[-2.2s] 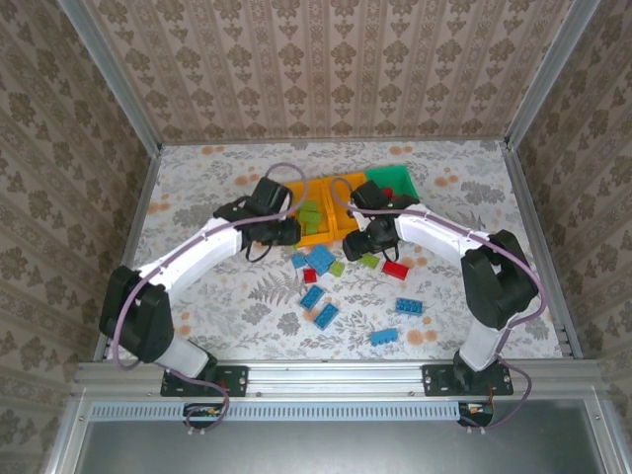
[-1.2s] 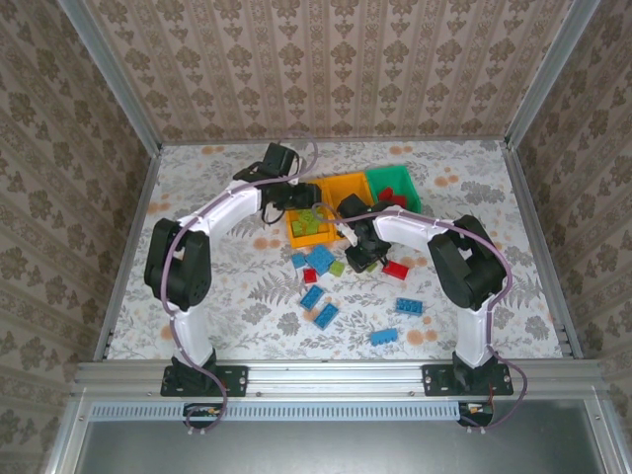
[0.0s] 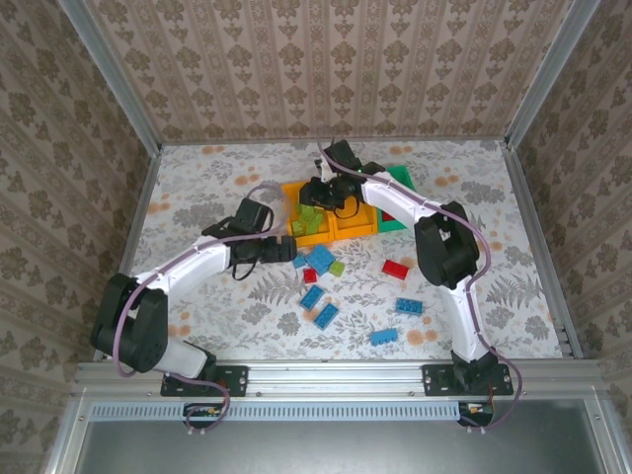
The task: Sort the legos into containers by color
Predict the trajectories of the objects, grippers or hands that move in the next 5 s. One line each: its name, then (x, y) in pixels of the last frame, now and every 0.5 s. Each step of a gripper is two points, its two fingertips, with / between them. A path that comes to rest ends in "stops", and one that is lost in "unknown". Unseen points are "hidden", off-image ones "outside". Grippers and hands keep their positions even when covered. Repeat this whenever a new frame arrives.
orange bin: (308, 212) (308, 212) (308, 212) (308, 212) (308, 212) (306, 211) (296, 208) (286, 205) stops
orange bin: (351, 205) (351, 205) (351, 205) (351, 205) (351, 205) (348, 205) (339, 204) (329, 204) stops
green bin: (394, 198) (394, 198) (394, 198) (394, 198) (394, 198) (391, 198) (382, 200) (374, 202) stops
small green brick: (307, 214) (307, 214) (307, 214) (307, 214) (307, 214) (307, 214) hidden hidden hidden hidden (281, 208)
rectangular green brick: (308, 200) (300, 201) (300, 201) (300, 201) (300, 201) (300, 201) hidden hidden hidden hidden (275, 199)
long blue brick: (312, 296) (312, 296) (312, 296) hidden hidden hidden hidden hidden hidden hidden (324, 212)
robot's left gripper: (257, 253)/(289, 251) (272, 262)/(303, 264) (291, 277)/(317, 285) (296, 291)/(318, 301) (303, 295)/(311, 299) (306, 272)/(315, 276) (334, 209)/(342, 213) (327, 208)/(336, 210) (323, 205)/(343, 209) (307, 241)/(336, 256) (312, 291)/(335, 314)
robot's right gripper: (302, 201)/(312, 204) (296, 192)/(315, 200) (325, 196)/(346, 204) (364, 194)/(386, 204) (410, 197)/(435, 206) (410, 208)/(421, 211) (394, 218)/(402, 219) (383, 216)/(402, 221) (391, 247)/(416, 253) (404, 261)/(435, 275) (405, 272)/(436, 287)

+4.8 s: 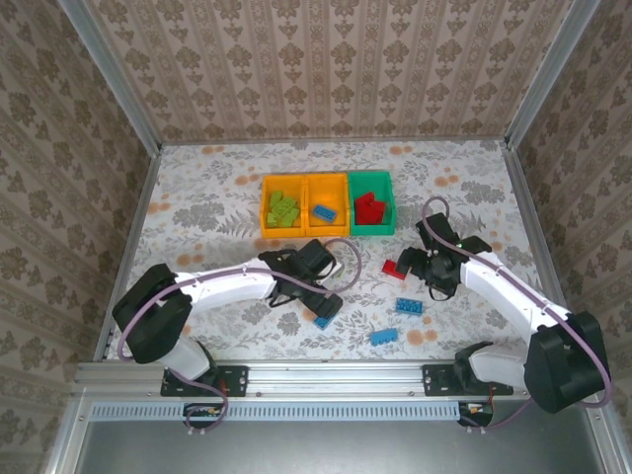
long blue brick: (326, 316) hidden hidden hidden (329, 209) stops
long blue brick: (409, 306) (409, 306) (409, 306) (409, 306) (407, 305) (389, 279) (347, 217) (331, 197) stops
robot's left gripper: (307, 283)/(332, 305) (317, 303)/(335, 324) (325, 301)/(332, 308) (324, 199)/(332, 202) (320, 204)/(330, 206) (305, 204)/(334, 209) (284, 238)/(314, 245) (296, 254)/(324, 266) (352, 280)/(367, 309) (380, 317)/(385, 346) (387, 328)/(391, 348)
robot's right gripper: (405, 269)/(436, 284) (404, 279)/(436, 294) (396, 285)/(428, 297) (391, 294)/(424, 304) (394, 298)/(419, 304) (377, 268)/(396, 274) (327, 191)/(342, 200) (318, 176)/(339, 192) (320, 177)/(343, 192) (363, 178)/(387, 196) (386, 192)/(412, 211)

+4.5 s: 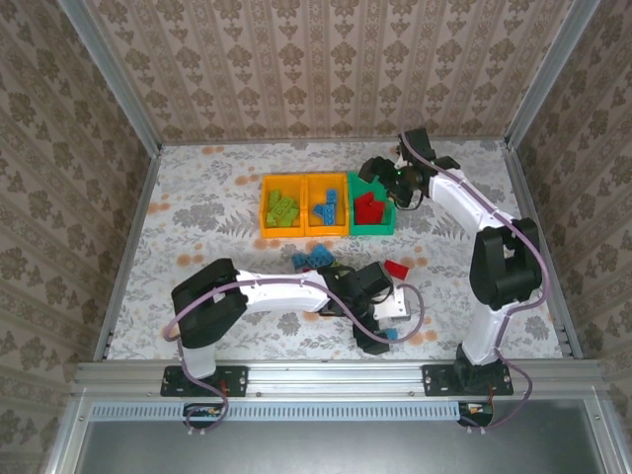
long blue brick: (383, 337) hidden hidden hidden hidden (331, 193) hidden (331, 190) stops
long red brick: (395, 270) (395, 270) (395, 270) (395, 270) (395, 270) (395, 270) (394, 267) (381, 213) (374, 199) (370, 198) (366, 198)
robot's left gripper: (380, 317)/(384, 346) (386, 328)/(390, 348) (386, 328)/(388, 336) (359, 236)/(364, 241) (334, 192)/(340, 194) (328, 185)/(336, 186) (312, 187)/(339, 191) (293, 211)/(322, 222) (298, 242)/(326, 257) (301, 246)/(327, 266) (277, 239)/(307, 250)
robot's right gripper: (362, 178)/(386, 195) (386, 192)/(411, 211) (394, 192)/(419, 212) (394, 212)/(422, 230) (380, 253)/(411, 264) (380, 265)/(410, 275) (385, 265)/(406, 271) (371, 201)/(390, 210) (368, 179)/(387, 192) (364, 179)/(387, 195) (349, 224)/(377, 223)

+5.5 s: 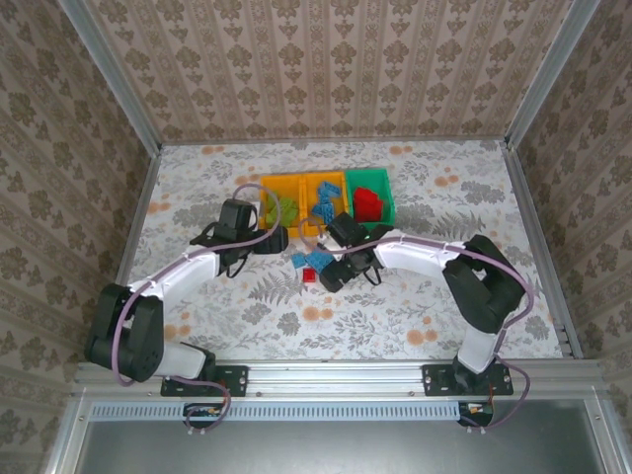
small red brick: (309, 276) (309, 276) (309, 276) (309, 276) (309, 276) (309, 276) (309, 276) (310, 281) (312, 294) stops
robot's left gripper: (250, 237)/(282, 236) (247, 241)/(278, 239) (244, 247)/(276, 245) (239, 250)/(270, 246) (238, 255)/(269, 250) (255, 255)/(285, 256) (279, 252)/(302, 263) (281, 254)/(302, 266) (288, 255)/(302, 265) (291, 258)/(299, 263) (302, 221)/(310, 226)
robot's right gripper: (330, 280)/(351, 262) (331, 278)/(347, 263) (333, 274)/(340, 266) (292, 222)/(301, 218) (288, 200)/(296, 202) (278, 188)/(296, 195) (295, 193)/(314, 202) (326, 191)/(345, 201) (338, 192)/(358, 202) (349, 196)/(369, 207) (358, 212)/(379, 222)

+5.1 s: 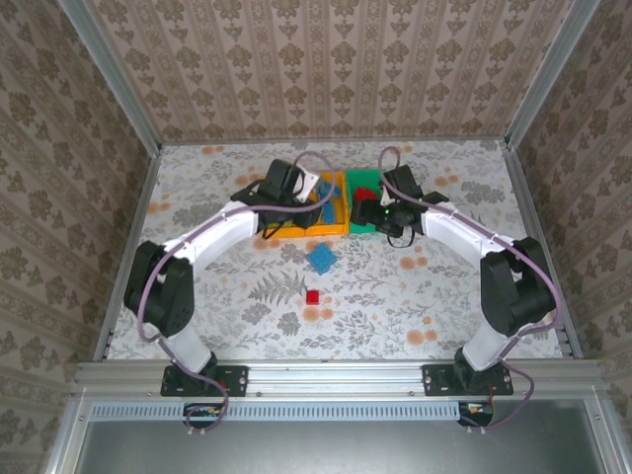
long blue brick: (326, 256) (326, 256) (326, 256) (329, 258) (347, 272) hidden hidden hidden hidden (318, 198) (318, 198)
robot's left gripper: (306, 209)/(315, 213) (320, 196)/(328, 197) (314, 194)/(334, 193) (299, 197)/(327, 195) (291, 207)/(320, 205) (288, 213)/(317, 211) (285, 214)/(314, 212) (278, 222)/(308, 220) (274, 231)/(304, 229) stops
robot's right gripper: (354, 219)/(376, 227) (333, 250)/(357, 248) (326, 258)/(347, 253) (330, 256)/(342, 254) (356, 277)/(366, 276) (349, 281)/(369, 277) (353, 284)/(362, 281) (331, 216)/(340, 216) (316, 193)/(326, 196) (313, 199)/(334, 204) (345, 250)/(366, 246)

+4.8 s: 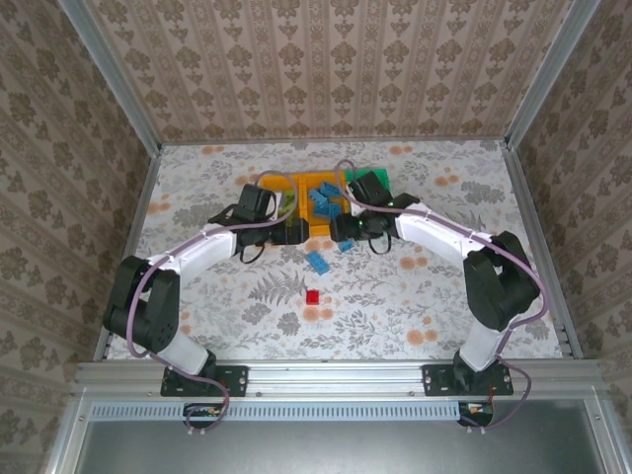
small blue brick: (345, 244) hidden hidden hidden hidden hidden hidden hidden (323, 192) (323, 192) hidden
robot's left gripper: (274, 233)/(304, 232) (273, 235)/(303, 234) (272, 237)/(302, 236) (270, 239)/(300, 239) (273, 242)/(304, 243) (273, 242)/(303, 244) (272, 242)/(303, 244) (272, 242)/(302, 244) (263, 243)/(295, 244) (251, 246)/(283, 244) (250, 247)/(283, 246)
robot's right gripper: (335, 232)/(355, 231) (340, 253)/(361, 247) (341, 248)/(355, 244) (338, 237)/(348, 234) (318, 194)/(328, 196) (318, 188)/(327, 191) (317, 190)/(330, 195) (313, 193)/(336, 200) (315, 238)/(338, 234) (308, 273)/(328, 263) (319, 248)/(328, 245)

